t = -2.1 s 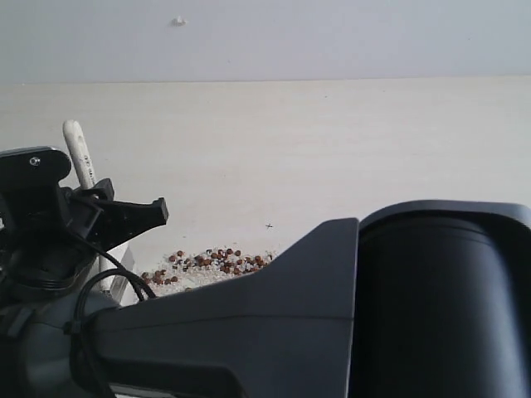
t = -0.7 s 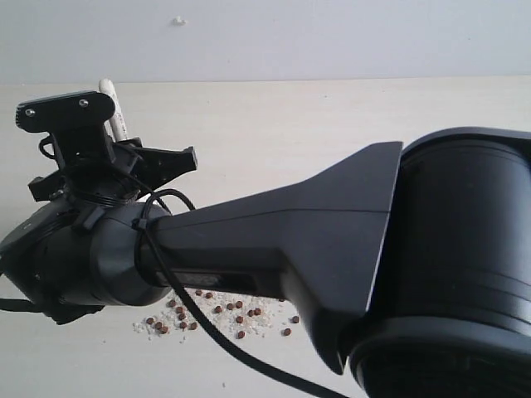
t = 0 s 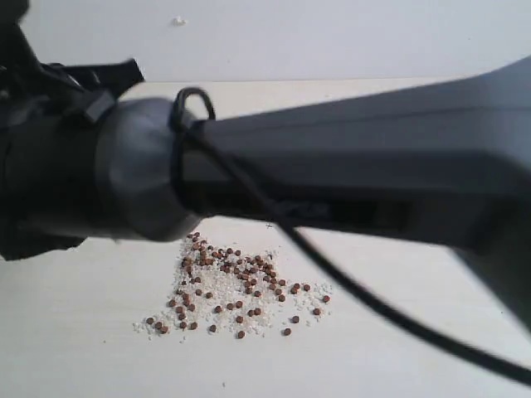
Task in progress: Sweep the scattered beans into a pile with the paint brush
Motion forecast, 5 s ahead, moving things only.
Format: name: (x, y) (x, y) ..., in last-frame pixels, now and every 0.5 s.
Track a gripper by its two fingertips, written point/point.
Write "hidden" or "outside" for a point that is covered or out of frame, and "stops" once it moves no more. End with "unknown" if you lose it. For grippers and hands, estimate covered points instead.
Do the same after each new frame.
wide paint brush with pale handle: (58, 141) (71, 203) (117, 258) (168, 279) (181, 248) (170, 236) (173, 303) (235, 299) (231, 282) (214, 251) (256, 214)
brown beans mixed with white grains: (231, 287) (231, 287) (231, 287) (233, 286) hidden hidden hidden (235, 286) (235, 284) (233, 273) (232, 270)
robot's right gripper: (43, 90)/(54, 86) outside/(1, 119) (105, 196)/(116, 193) (165, 216)/(175, 214) (175, 190)/(185, 187) (137, 178)/(148, 173) (106, 302)/(111, 289) (190, 277)/(190, 266) (175, 253)/(175, 245) (155, 211)/(156, 204) (154, 183)/(154, 177)

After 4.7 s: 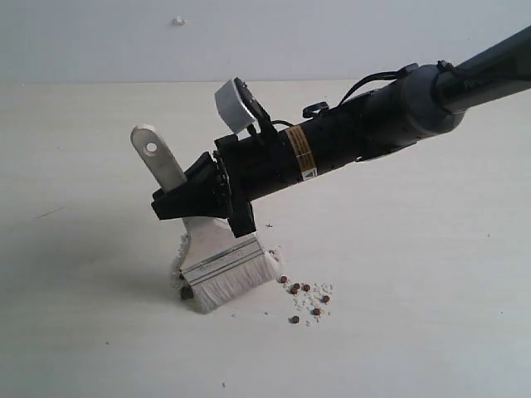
wide paint brush with pale handle: (212, 242) (286, 196) (361, 149) (347, 236) (300, 257) (268, 229) (236, 201) (229, 196) (228, 197) (231, 225) (231, 250)
robot's right gripper: (155, 209)/(155, 203) (159, 172)/(159, 165) (314, 90)/(322, 85) (330, 177)/(340, 174) (288, 205)/(297, 203) (239, 185)/(248, 183) (218, 153)/(227, 152) (254, 142)/(261, 139) (215, 154)/(224, 151) (235, 169)/(243, 166) (210, 199)/(219, 196)

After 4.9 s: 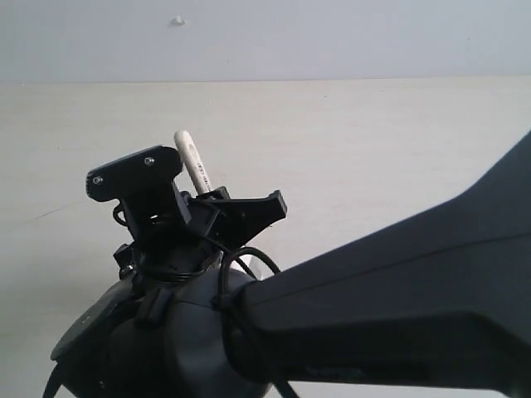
wide paint brush with pale handle: (234, 253) (222, 239) (218, 208) (290, 167) (384, 202) (322, 198) (265, 201) (232, 233) (199, 266) (189, 242) (183, 207)
robot's right gripper: (215, 197)/(224, 194) (203, 186)/(213, 184) (185, 149)/(195, 145) (282, 101)/(290, 97) (347, 160)/(355, 161) (334, 186)/(341, 187) (182, 138)/(185, 135) (153, 222)/(155, 216) (132, 238)/(134, 233) (135, 202)/(137, 197) (121, 161)/(124, 157)

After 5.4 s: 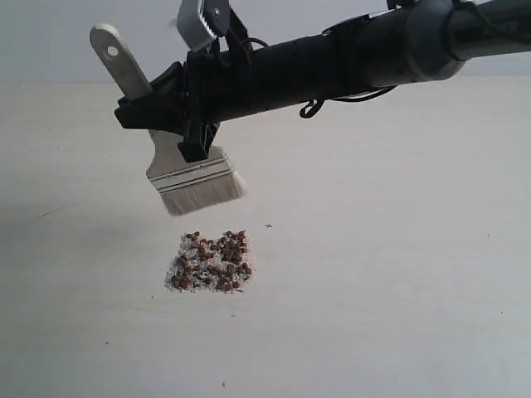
wide paint brush with pale handle: (176, 145) (177, 164) (178, 189) (172, 187) (192, 163) (293, 144) (344, 187) (332, 267) (334, 284) stops
robot's right gripper: (120, 119)/(123, 112) (129, 143)/(131, 137) (128, 172)/(128, 166) (122, 165)/(122, 160) (119, 149)/(120, 142) (247, 84)/(254, 81) (310, 185)/(317, 184) (297, 218)/(304, 220) (301, 234)/(307, 237) (300, 227)/(315, 234) (341, 162)/(358, 166)

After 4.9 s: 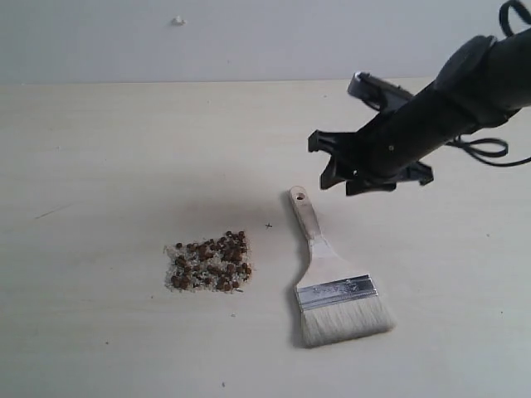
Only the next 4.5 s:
robot's right gripper: (318, 186)/(344, 194) (421, 122)/(421, 122) (450, 105)/(450, 105) outside outside outside outside outside outside outside

